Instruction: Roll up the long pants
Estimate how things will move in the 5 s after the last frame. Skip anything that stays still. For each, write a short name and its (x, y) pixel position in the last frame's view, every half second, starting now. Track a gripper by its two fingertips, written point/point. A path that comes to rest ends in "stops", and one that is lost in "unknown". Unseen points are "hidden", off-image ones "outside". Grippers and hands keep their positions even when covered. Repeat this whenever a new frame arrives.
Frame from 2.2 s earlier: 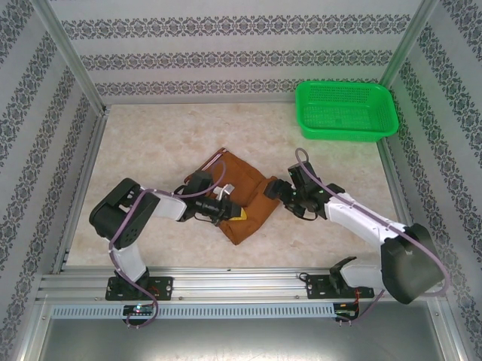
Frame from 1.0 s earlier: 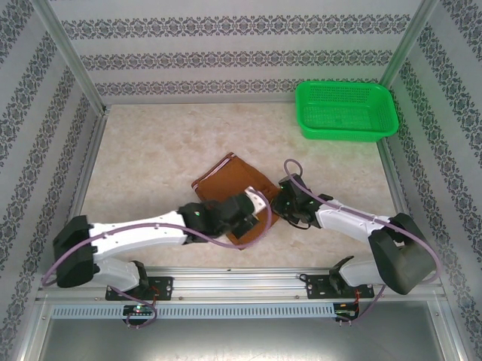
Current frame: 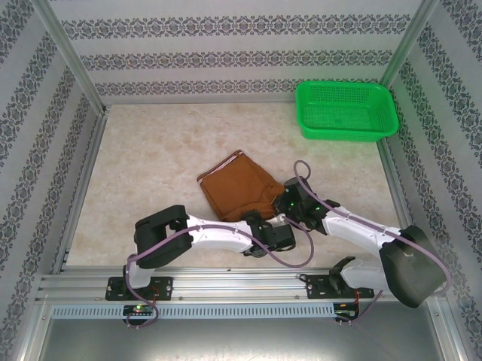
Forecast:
brown long pants: (240, 190) (248, 191) (248, 201) (248, 208) (247, 207) (246, 202) (256, 202) (257, 201) stops
robot's left gripper: (248, 215)/(253, 227) (256, 220)/(258, 222) (260, 218)/(262, 218) (256, 221)/(257, 220) (256, 222)/(257, 221) (239, 209)/(244, 210) (218, 185)/(228, 191) (246, 222)/(250, 235) (253, 221)/(255, 235) (268, 212)/(273, 227) (254, 223)/(255, 237)
robot's right gripper: (275, 205)/(277, 207) (284, 193)/(299, 206) (282, 191)/(300, 204) (270, 196)/(288, 209) (265, 199)/(274, 205) (272, 203)/(274, 205) (283, 213)/(285, 215) (282, 213)/(285, 215) (285, 214)/(287, 216) (279, 210)/(281, 212) (278, 210)/(281, 212)

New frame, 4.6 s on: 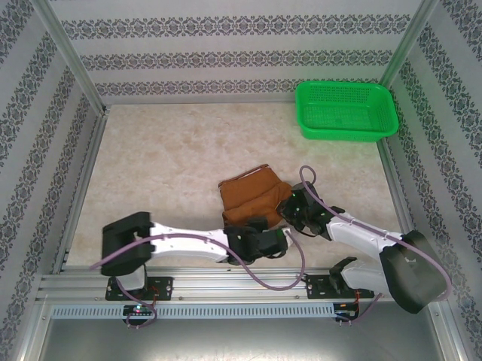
brown long pants: (255, 198) (259, 198) (263, 194) (262, 194) (252, 206) (253, 199) (256, 195) (260, 195) (267, 211) (269, 215) (266, 203)
robot's left gripper: (263, 221)/(265, 236) (254, 221)/(254, 235) (255, 207)/(256, 211) (257, 222)/(258, 223) (259, 226)/(263, 240) (256, 210)/(259, 233) (253, 193)/(257, 209) (258, 205)/(258, 206) (272, 232)/(273, 233) (273, 229)/(274, 229) (268, 208)/(268, 208)
robot's right gripper: (279, 210)/(281, 212) (279, 211)/(281, 213) (283, 210)/(285, 212) (282, 210)/(284, 212) (278, 208)/(280, 210) (278, 207)/(279, 209) (280, 197)/(281, 199) (284, 201)/(286, 203) (292, 187)/(310, 200) (308, 183)/(326, 197) (301, 187)/(317, 203)

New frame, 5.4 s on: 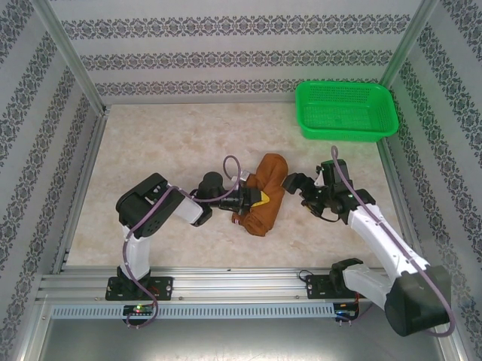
brown long pants: (262, 196) (257, 191) (244, 190) (233, 192) (229, 194) (227, 194) (267, 202) (276, 210) (278, 198) (280, 183) (283, 165)
robot's left gripper: (268, 200)/(268, 200) (266, 193)/(266, 192) (248, 187)/(248, 186) (237, 199)/(237, 198) (235, 200)/(235, 199) (233, 198)/(233, 197) (246, 172)/(252, 173) (237, 182)/(241, 183) (242, 212)/(247, 215) (236, 201)/(240, 203) (235, 197)/(239, 199)
robot's right gripper: (284, 186)/(302, 202) (275, 183)/(290, 198) (250, 181)/(264, 196) (237, 188)/(250, 203) (227, 188)/(239, 202) (223, 193)/(226, 197) (271, 196)/(277, 199) (281, 211)/(289, 213) (275, 212)/(283, 212) (276, 210)/(285, 210) (283, 165)/(292, 164)

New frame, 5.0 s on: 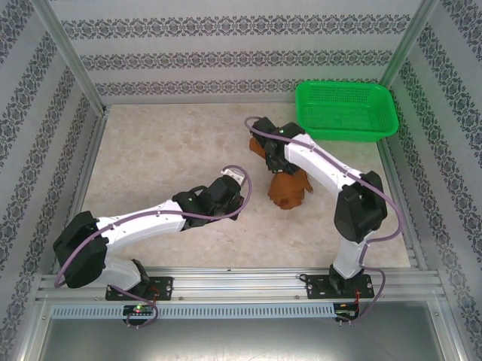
brown long pants: (282, 170) (300, 99) (331, 92) (343, 99) (354, 107) (353, 109) (351, 112) stops
robot's left gripper: (235, 197)/(239, 199) (234, 192)/(236, 193) (237, 190)/(237, 190) (234, 190)/(234, 190) (232, 189)/(232, 189) (229, 192)/(229, 192) (216, 174)/(223, 176) (180, 166)/(189, 166) (138, 165)/(147, 164) (138, 173)/(153, 172) (136, 169)/(162, 166)
robot's right gripper: (283, 167)/(292, 167) (309, 93)/(318, 94) (338, 89)/(345, 93) (348, 94)/(353, 100) (349, 107)/(355, 118) (332, 87)/(351, 103) (286, 109)/(313, 107) (279, 164)/(305, 156) (289, 177)/(317, 171) (319, 177)/(349, 180) (317, 174)/(343, 176)

